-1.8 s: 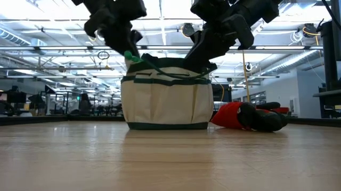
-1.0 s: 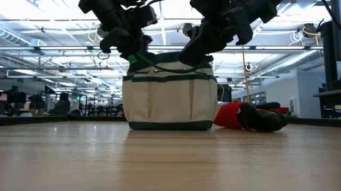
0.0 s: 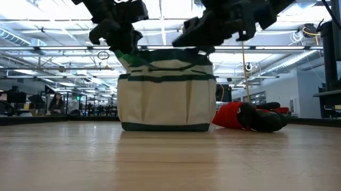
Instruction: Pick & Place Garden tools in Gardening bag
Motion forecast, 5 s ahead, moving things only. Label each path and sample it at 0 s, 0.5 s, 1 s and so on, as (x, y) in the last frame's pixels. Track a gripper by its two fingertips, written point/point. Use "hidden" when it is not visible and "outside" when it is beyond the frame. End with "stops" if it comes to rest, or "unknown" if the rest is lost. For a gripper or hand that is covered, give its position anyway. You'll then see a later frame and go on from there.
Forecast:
beige and green gardening bag: (167, 91) (167, 91) (167, 91) (167, 91) (167, 91) (167, 91) (170, 90) (178, 90) (185, 90) stops
green and white handled garden tool: (142, 75) (142, 75) (142, 75) (143, 76) (143, 76) (146, 78) (150, 77) (158, 74) (162, 72) (161, 74) (160, 75)
robot's left gripper: (142, 66)/(142, 66) (136, 34)/(135, 34) (120, 40)/(120, 40) (116, 53)/(116, 53) (117, 67)/(117, 67) (124, 65)/(124, 66) (132, 61)/(132, 61) (142, 56)/(142, 56) (147, 52)/(147, 52) (154, 37)/(153, 37) (164, 36)/(164, 36)
robot's right gripper: (176, 46)/(175, 46) (165, 16)/(161, 20) (164, 23)/(162, 29) (165, 28)/(164, 35) (165, 33)/(165, 39) (165, 33)/(165, 39) (165, 34)/(165, 39) (165, 34)/(165, 39) (161, 54)/(160, 58) (164, 58)/(163, 62) (167, 63)/(166, 66)

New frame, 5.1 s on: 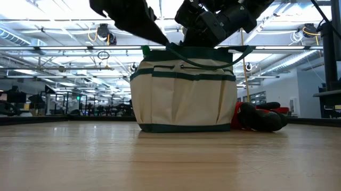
beige and green gardening bag: (184, 90) (185, 93) (186, 94) (188, 95) (191, 95) stops
green and white handled garden tool: (160, 75) (163, 83) (164, 85) hidden hidden hidden hidden hidden hidden hidden hidden
red and black gloves: (249, 117) (249, 117) (249, 117) (252, 117) (255, 116) stops
robot's left gripper: (167, 42)/(166, 41) (164, 57)/(164, 57) (149, 69)/(149, 69) (152, 66)/(152, 67) (146, 72)/(146, 72) (152, 59)/(152, 59) (158, 42)/(158, 42) (169, 56)/(169, 56) (165, 70)/(165, 70) (165, 72)/(165, 72) (162, 53)/(162, 53)
robot's right gripper: (167, 63)/(166, 66) (173, 73)/(172, 75) (175, 75)/(174, 77) (176, 78)/(176, 79) (176, 78)/(176, 79) (179, 84)/(178, 85) (176, 77)/(175, 78) (177, 73)/(176, 75) (177, 73)/(176, 75) (165, 57)/(165, 61) (167, 77)/(168, 80)

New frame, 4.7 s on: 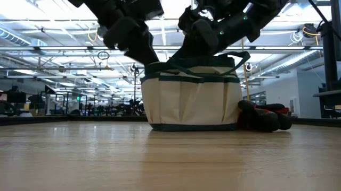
beige and green gardening bag: (192, 94) (193, 94) (193, 94) (193, 94) (193, 94) (193, 94) (195, 94) (199, 94) (202, 93) (207, 94) (210, 94)
red and black gloves: (256, 116) (257, 116) (257, 116) (257, 116) (257, 116) (257, 116) (259, 116) (261, 116) (264, 116) (268, 116) (270, 116)
robot's left gripper: (164, 68)/(164, 68) (155, 45)/(155, 45) (152, 50)/(151, 50) (156, 49)/(155, 49) (157, 50)/(156, 50) (160, 50)/(151, 52) (163, 67)/(155, 70) (161, 73)/(160, 74) (165, 57)/(165, 58) (166, 48)/(166, 49) (166, 49)/(166, 49)
robot's right gripper: (165, 69)/(166, 72) (169, 79)/(169, 81) (169, 80)/(169, 81) (168, 79)/(169, 81) (168, 79)/(169, 81) (168, 79)/(169, 81) (168, 79)/(169, 81) (169, 81)/(170, 83) (173, 85)/(173, 86) (178, 92)/(178, 93) (175, 84)/(174, 86)

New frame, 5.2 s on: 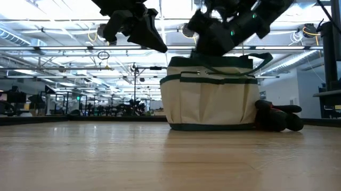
beige and green gardening bag: (210, 93) (210, 93) (210, 94) (210, 94) (208, 94) (207, 94) (207, 94) (207, 94) (207, 94) (205, 94) (197, 93)
red and black gloves: (270, 116) (270, 116) (269, 116) (269, 116) (268, 116) (267, 116) (267, 117) (268, 116) (268, 116) (263, 109) (250, 84)
robot's left gripper: (166, 49)/(166, 50) (164, 46)/(164, 46) (151, 17)/(151, 16) (140, 15)/(140, 14) stops
robot's right gripper: (178, 74)/(178, 76) (200, 57)/(198, 60) (230, 54)/(231, 61) (248, 77)/(254, 81) (236, 55)/(240, 63) (257, 78)/(265, 82) (256, 104)/(266, 110) (259, 110)/(264, 114) (257, 107)/(257, 108) (252, 95)/(252, 95) (244, 69)/(244, 69)

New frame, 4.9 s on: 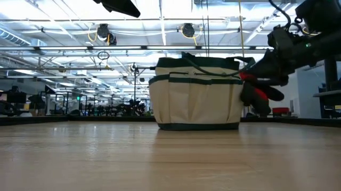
red and black gloves: (252, 90) (243, 60) (239, 31) (217, 15) (200, 25) (195, 46) (191, 63) (191, 63) (191, 63) (190, 62) (187, 61)
robot's left gripper: (140, 16)/(139, 15) (139, 16)/(139, 15) (128, 6)/(128, 5) (123, 0)/outside (122, 2)/(122, 1) (120, 7)/(120, 6) (129, 27)/(129, 27) (150, 24)/(149, 24) (162, 55)/(160, 56) (168, 55)/(162, 59) (164, 61)/(164, 61)
robot's right gripper: (245, 73)/(245, 74) (241, 47)/(241, 47) (245, 15)/(245, 15) outside (182, 13)/(182, 13) (182, 41)/(183, 41) (189, 60)/(189, 60) (192, 66)/(192, 66) stops

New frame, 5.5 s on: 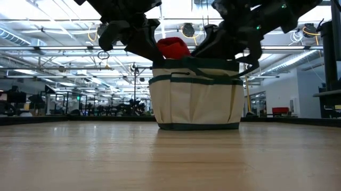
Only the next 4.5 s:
red and black gloves: (184, 59) (179, 54) (179, 55) (182, 62) (181, 64) (184, 58) (182, 58) (180, 59) (180, 68) hidden
robot's left gripper: (163, 61)/(163, 61) (163, 61)/(163, 61) (164, 60)/(164, 60) (164, 60)/(164, 60) (164, 56)/(164, 56) (164, 58)/(164, 58) (164, 58)/(164, 58) (164, 58)/(164, 58) (166, 56)/(166, 56) (169, 52)/(169, 52)
robot's right gripper: (193, 60)/(191, 59) (206, 44)/(202, 43) (179, 35)/(179, 35) (179, 71)/(179, 71) (193, 93)/(193, 93) (196, 70)/(196, 70) (187, 18)/(186, 20) (173, 34)/(172, 35) (179, 68)/(179, 67) (185, 83)/(184, 82)

